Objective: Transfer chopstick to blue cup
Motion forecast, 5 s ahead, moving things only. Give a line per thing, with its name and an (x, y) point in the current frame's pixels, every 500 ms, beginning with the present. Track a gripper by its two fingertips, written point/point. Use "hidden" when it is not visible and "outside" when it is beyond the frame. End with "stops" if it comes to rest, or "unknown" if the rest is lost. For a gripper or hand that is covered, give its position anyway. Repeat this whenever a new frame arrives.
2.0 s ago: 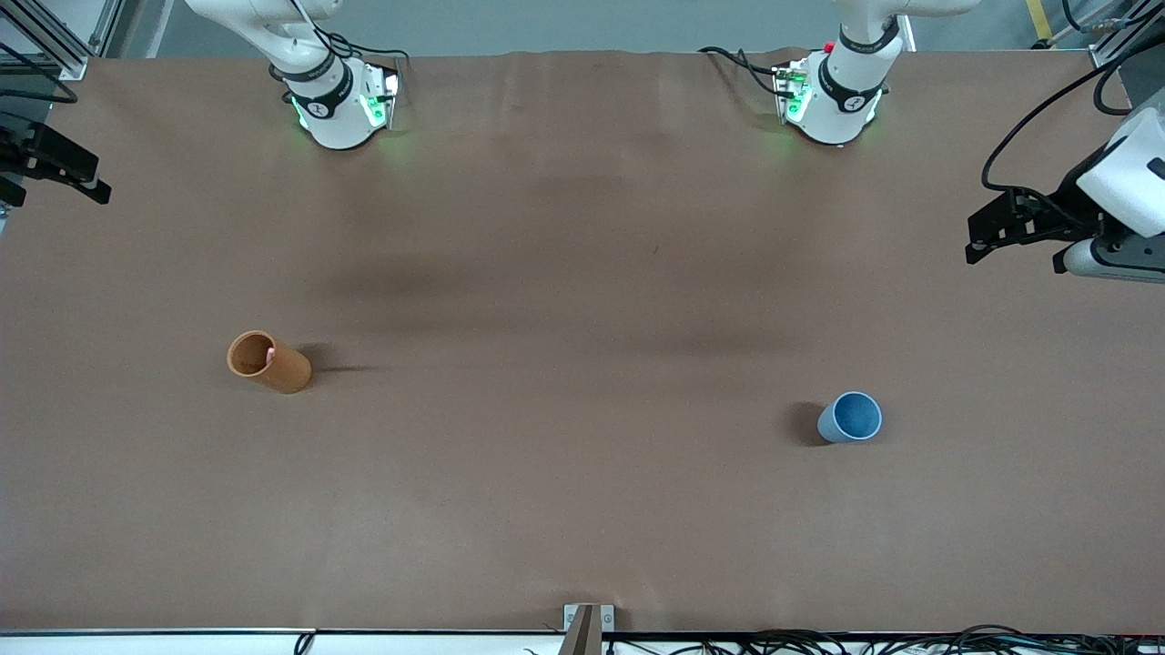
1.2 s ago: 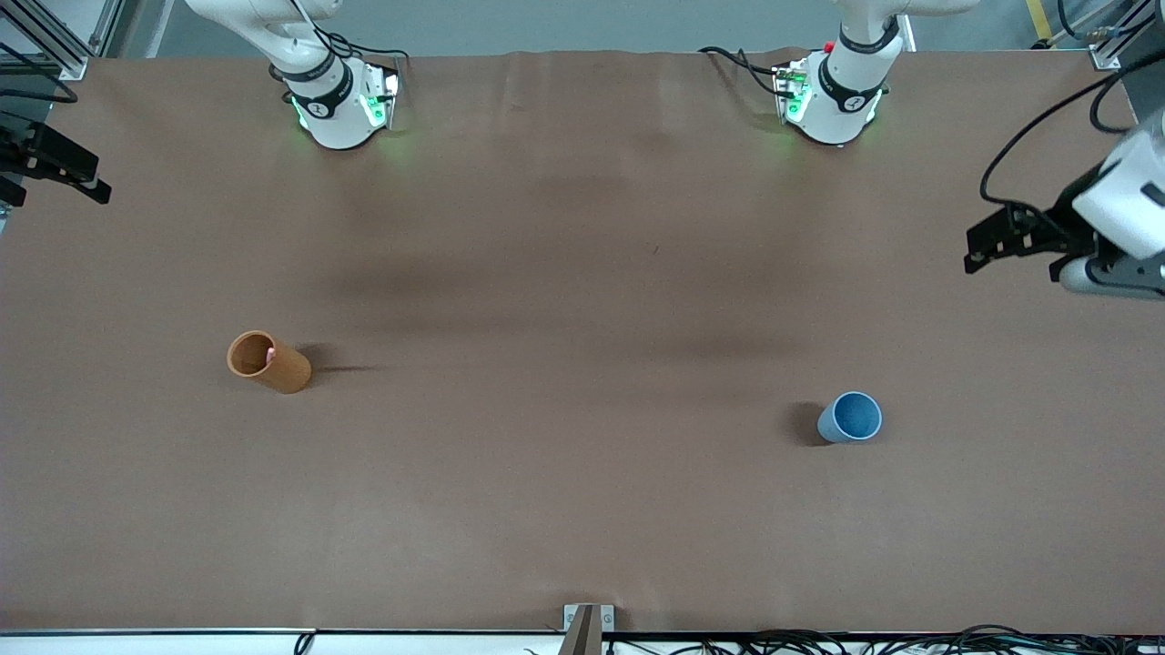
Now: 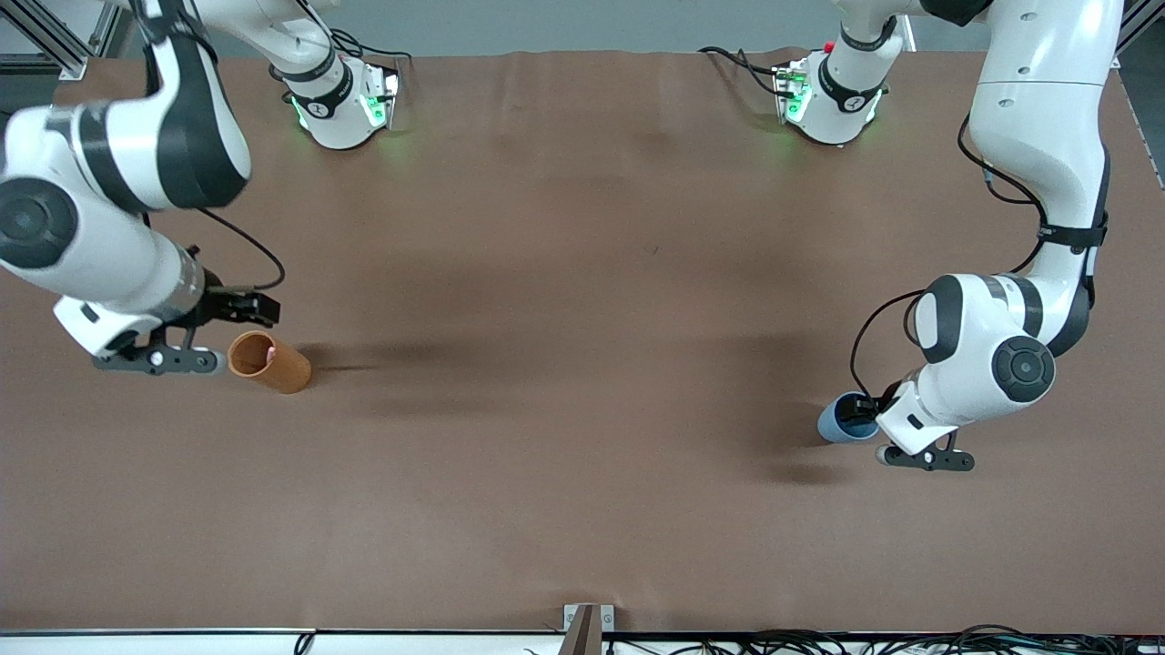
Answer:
blue cup: (850, 418) (846, 418) (808, 413) (639, 343) (616, 337) stops
pink chopstick: (273, 358) hidden hidden hidden hidden hidden (223, 327) (151, 282) (147, 276) (310, 271) (462, 267)
robot's left gripper: (843, 417)/(893, 422) (858, 421)/(870, 422) (824, 411)/(827, 410) (653, 339)/(656, 338) (630, 333)/(632, 332) (635, 330)/(641, 329) (664, 342)/(707, 331) (860, 325)/(924, 325) (937, 263)/(1013, 273) (938, 245)/(1015, 254) (945, 246)/(1023, 255)
robot's right gripper: (203, 318)/(267, 320) (228, 348)/(281, 350) (248, 356)/(284, 357) (253, 357)/(271, 357) (256, 357)/(267, 357) (240, 350)/(247, 351) (186, 308)/(194, 309) (94, 252)/(103, 253) (77, 247)/(85, 248) (215, 253)/(223, 253) (442, 224)/(449, 224)

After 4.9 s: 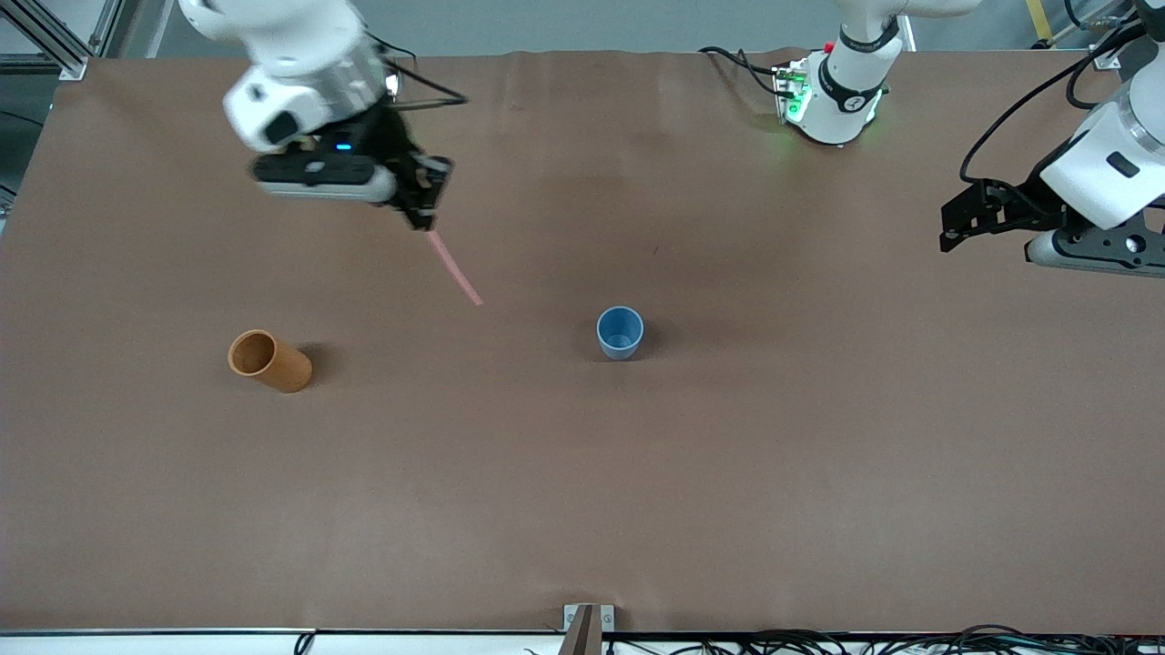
pink chopstick: (455, 266) (519, 275) (583, 284) (623, 292) (613, 306) stops
robot's right gripper: (419, 226)/(426, 226) (568, 239)/(575, 239) (609, 254)/(616, 254) (615, 257)/(621, 257) (596, 262)/(630, 262) (490, 272)/(557, 278) (267, 237)/(336, 258) (146, 205)/(215, 222) (44, 201)/(116, 215) outside/(78, 204) (30, 214)/(110, 218)

